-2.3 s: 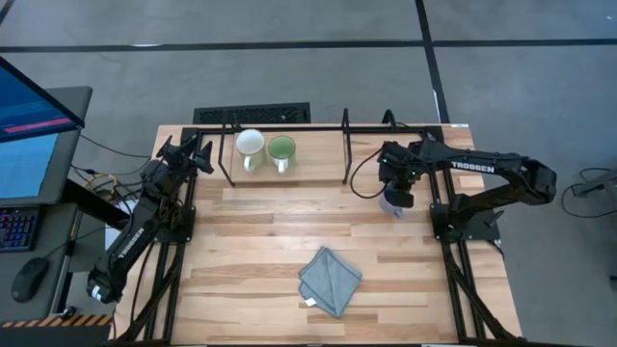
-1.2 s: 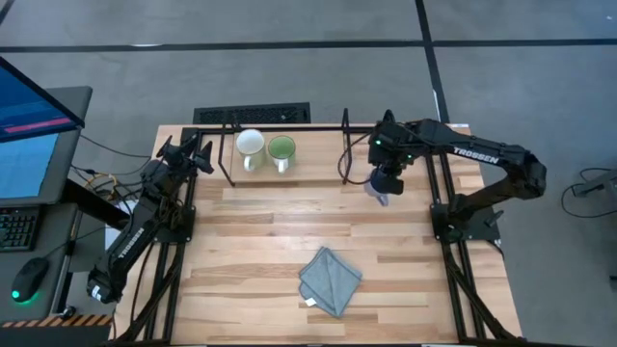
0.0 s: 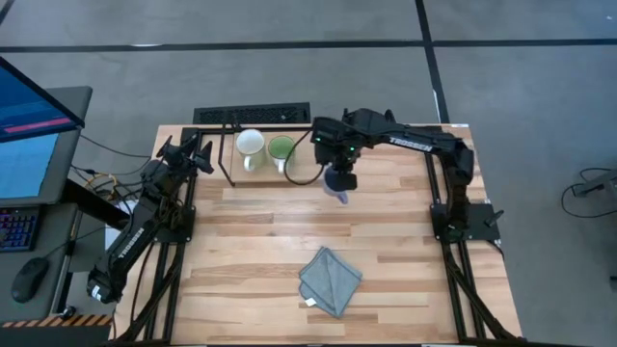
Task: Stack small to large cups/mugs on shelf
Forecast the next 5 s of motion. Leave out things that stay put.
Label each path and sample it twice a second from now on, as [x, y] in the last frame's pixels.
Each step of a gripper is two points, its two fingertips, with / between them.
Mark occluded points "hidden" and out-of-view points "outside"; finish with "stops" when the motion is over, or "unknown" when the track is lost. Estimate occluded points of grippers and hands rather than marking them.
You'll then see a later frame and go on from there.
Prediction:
blue mug: [335, 184] [321, 172] [315, 158] stops
robot's right gripper: [336, 166]/[336, 166] [320, 159]/[320, 159] [320, 140]/[320, 140] stops

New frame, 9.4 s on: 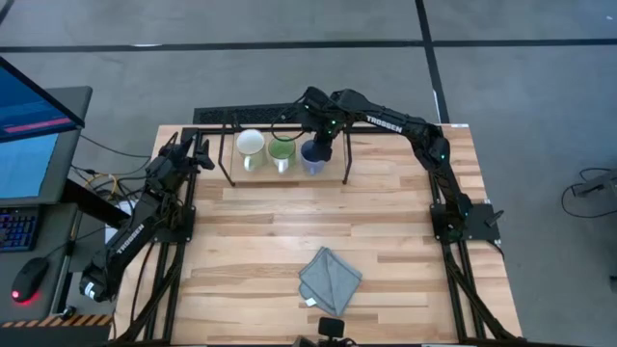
robot's left gripper: [193, 138]/[208, 140] [193, 138]/[208, 140] [194, 138]/[209, 141] [194, 138]/[209, 141] [194, 138]/[209, 141] [194, 138]/[209, 141] [194, 137]/[209, 140] [182, 135]/[199, 135] [175, 134]/[193, 134] [172, 130]/[190, 129] [171, 129]/[189, 129]
robot's right gripper: [317, 142]/[318, 138] [316, 141]/[317, 138] [315, 145]/[317, 137] [318, 142]/[321, 133] [313, 131]/[315, 122] [330, 105]/[333, 95] [376, 69]/[383, 59] [401, 75]/[410, 66] [414, 100]/[423, 93] [413, 117]/[421, 111] [429, 124]/[439, 119]

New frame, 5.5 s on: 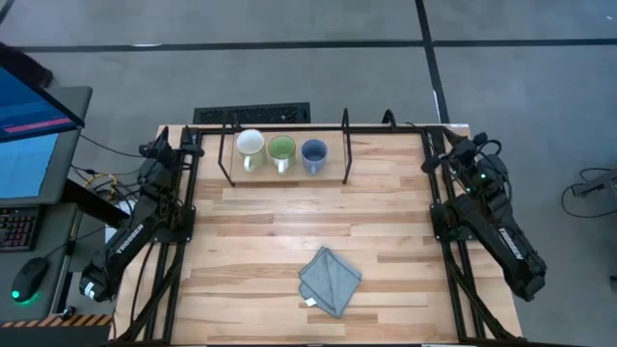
robot's left gripper: [168, 126]/[186, 125] [168, 127]/[187, 126] [169, 127]/[188, 127] [164, 130]/[183, 127] [183, 132]/[201, 135] stops
robot's right gripper: [432, 130]/[442, 126] [421, 137]/[430, 133] stops

